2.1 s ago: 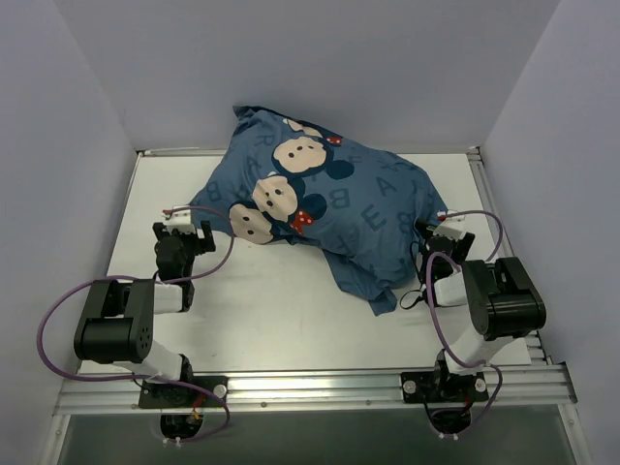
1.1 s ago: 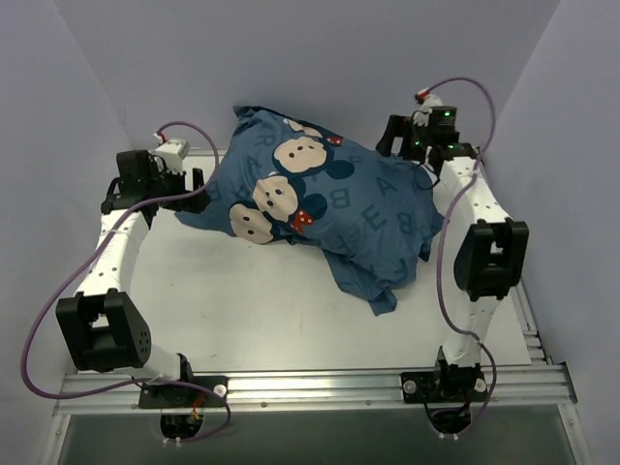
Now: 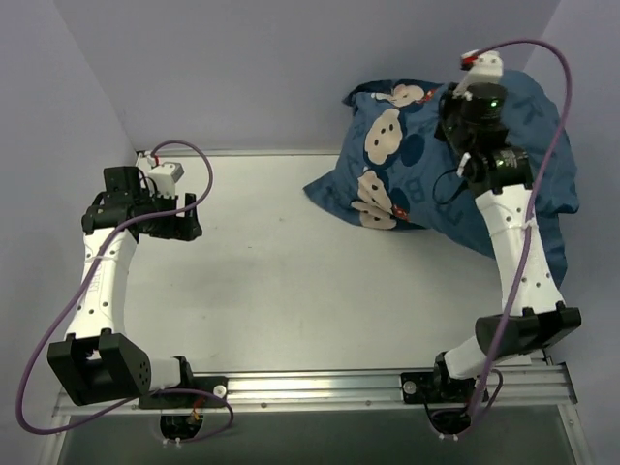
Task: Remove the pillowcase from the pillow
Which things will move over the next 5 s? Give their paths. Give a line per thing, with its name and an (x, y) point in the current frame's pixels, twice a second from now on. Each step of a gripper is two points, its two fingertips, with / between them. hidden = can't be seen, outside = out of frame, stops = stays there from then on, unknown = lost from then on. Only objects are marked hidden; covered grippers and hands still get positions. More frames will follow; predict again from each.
blue cartoon pillowcase: (455, 163) (339, 216) (303, 230) (302, 234) (269, 231) (258, 232) (256, 232) (251, 230) (253, 227) stops
white pillow: hidden (295, 208) (290, 214) (289, 217) (253, 202) (246, 203) (247, 204) (255, 208) (261, 211) stops
robot's left gripper: (172, 228)/(202, 232) (162, 227)/(193, 230) (161, 228)/(193, 231) (166, 228)/(197, 232) (198, 225)/(226, 241) (239, 230)/(258, 251) (246, 235)/(246, 235) (216, 212)/(216, 212) (263, 210)/(278, 242) (301, 254)/(302, 287) (283, 257)/(283, 258)
robot's right gripper: (440, 112)/(440, 112) (280, 293)/(286, 283) (240, 305)/(257, 267) (342, 232)/(370, 227) (264, 193)/(284, 187) (292, 217)/(316, 213) (284, 240)/(289, 240) (343, 279)/(343, 279) (338, 272)/(338, 272) (338, 273)/(338, 273) (367, 254)/(367, 254)

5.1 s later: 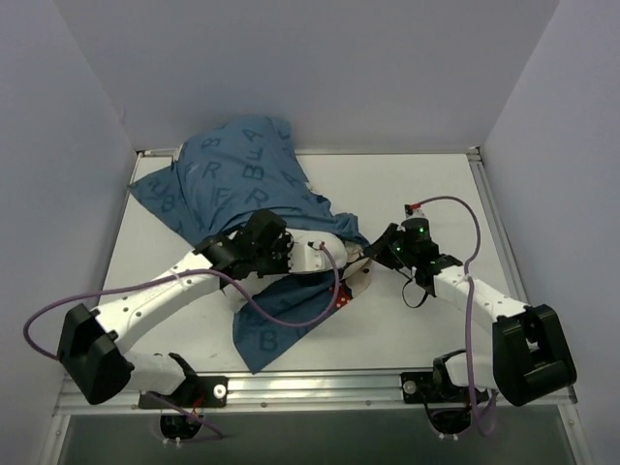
blue cartoon pillowcase: (252, 223) (257, 213) (260, 211) (249, 212) (238, 213) (228, 212) (224, 213) (227, 216) (252, 219) (254, 219) (267, 219)
white pillow: (260, 211) (258, 192) (268, 190) (263, 193) (254, 197) (250, 207) (254, 216) (265, 222) (297, 227) (304, 232) (322, 226)
robot's left gripper: (278, 259)/(278, 260) (271, 181)/(271, 181) (289, 172)/(290, 173) (296, 182)/(297, 182) (297, 190)/(298, 191) (288, 186)/(309, 207) (244, 208)/(257, 219) (242, 202)/(242, 202) (243, 199)/(243, 199) (219, 194)/(242, 209) (169, 227)/(196, 242)
robot's right gripper: (367, 250)/(367, 250) (347, 213)/(363, 217) (339, 174)/(364, 182) (322, 155)/(335, 180) (301, 168)/(314, 192) (306, 193)/(307, 194) (309, 212)/(311, 212) (329, 217)/(332, 217) (388, 212)/(390, 213) (393, 219)/(394, 220) (406, 205)/(408, 206)

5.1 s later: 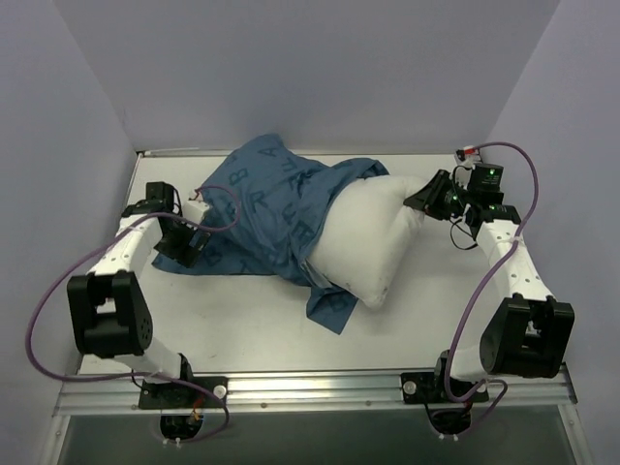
blue cartoon pillowcase: (271, 219) (275, 218) (278, 222) (216, 247) (189, 265) (210, 264) (216, 261) (227, 240) (249, 226) (271, 219) (270, 222)
white pillow: (327, 225) (329, 224) (341, 226) (288, 249) (253, 275) (268, 287) (277, 281) (290, 257) (308, 236) (326, 219) (337, 221)
robot's left gripper: (167, 252)/(193, 267) (172, 247)/(193, 258) (165, 244)/(165, 244) (62, 206)/(62, 206) (102, 227)/(102, 227) (118, 213)/(118, 213) (117, 215)/(117, 215) (114, 210)/(114, 210) (103, 210)/(103, 210) (100, 214)/(100, 214) (88, 214)/(88, 214)
robot's right gripper: (407, 200)/(409, 201) (407, 200)/(409, 201) (437, 198)/(439, 199) (461, 190)/(462, 190) (417, 194)/(417, 194) (276, 296)/(297, 268) (275, 348)/(297, 315) (300, 305)/(318, 283) (337, 261)/(339, 260) (404, 226)/(405, 226) (417, 212)/(419, 213)

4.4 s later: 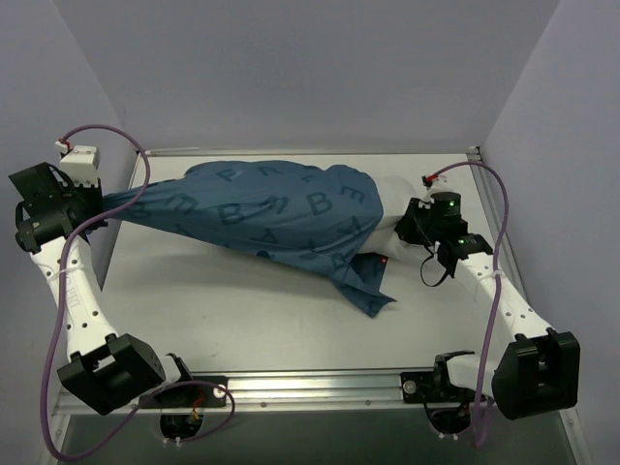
blue cartoon pillowcase: (271, 219) (270, 222) (264, 241) (248, 263) (232, 268) (232, 264) (232, 264) (227, 264) (218, 264) (216, 263) (213, 260)
white pillow: (325, 219) (335, 220) (323, 238) (307, 265) (302, 281) (302, 281) (302, 281) (297, 279) (289, 276) (285, 281) (277, 293)
robot's left gripper: (98, 212)/(98, 212) (89, 215)/(89, 215) (88, 210)/(99, 210) (199, 201)/(223, 228) (271, 213)/(291, 237) (286, 222)/(302, 243) (300, 228)/(312, 246) (296, 232)/(296, 232) (288, 224)/(288, 224) (286, 223)/(286, 223) (272, 216)/(272, 216)
robot's right gripper: (399, 226)/(400, 226) (414, 217)/(415, 218) (422, 209)/(423, 210) (342, 299)/(343, 298) (319, 331)/(320, 330) (319, 328)/(320, 327) (318, 329)/(320, 328) (312, 329)/(326, 318) (344, 205)/(370, 196) (319, 239)/(338, 222) (324, 260)/(324, 260)

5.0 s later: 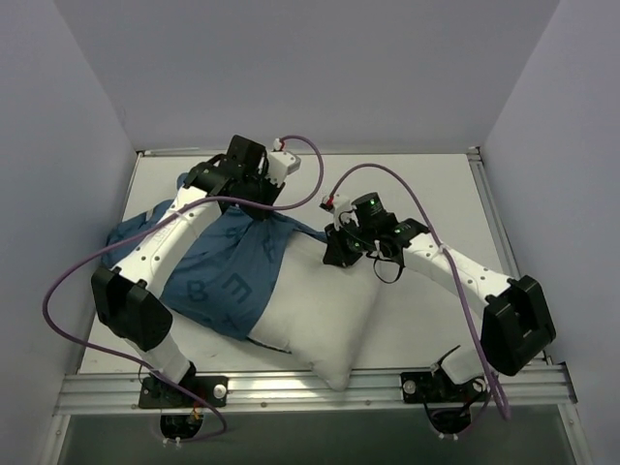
blue cartoon pillowcase: (213, 260) (223, 248) (229, 246) (241, 241) (249, 236) (261, 226) (267, 218) (250, 221) (224, 232) (223, 226) (236, 209)
white pillow: (277, 293) (298, 270) (304, 267) (315, 252) (321, 243) (330, 236) (339, 232) (329, 232) (304, 230) (302, 232) (315, 213)
robot's left gripper: (269, 214)/(269, 214) (244, 200)/(244, 200) (218, 185)/(243, 201) (162, 211)/(184, 227) (162, 244)/(179, 270) (182, 240)/(182, 241) (157, 224)/(157, 224) (147, 215)/(147, 215) (142, 218)/(142, 218) (141, 218)/(141, 218) (128, 210)/(128, 210)
robot's right gripper: (325, 260)/(325, 259) (364, 236)/(364, 236) (377, 236)/(378, 236) (378, 216)/(378, 216) (379, 204)/(380, 204) (381, 202)/(382, 202) (411, 196)/(411, 196) (421, 186)/(434, 188) (349, 209)/(384, 203) (314, 255)/(344, 249) (341, 227)/(343, 228)

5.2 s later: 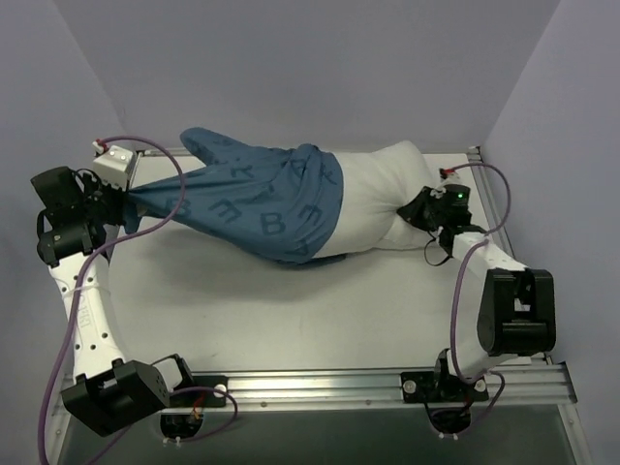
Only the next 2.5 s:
blue cartoon pillowcase: (254, 201) (179, 266) (175, 259) (231, 251) (240, 271) (240, 271)
white pillow: (334, 201) (405, 212) (406, 197) (395, 188) (384, 180) (382, 180)
robot's left gripper: (123, 198)/(123, 198) (71, 174)/(71, 174) (156, 138)/(156, 138) (179, 156)/(179, 156) (181, 220)/(208, 240) (124, 278)/(159, 284)
robot's right gripper: (401, 212)/(402, 213) (471, 221)/(472, 222) (450, 219)/(451, 221) (423, 214)/(424, 215) (399, 195)/(425, 210) (415, 209)/(447, 222)

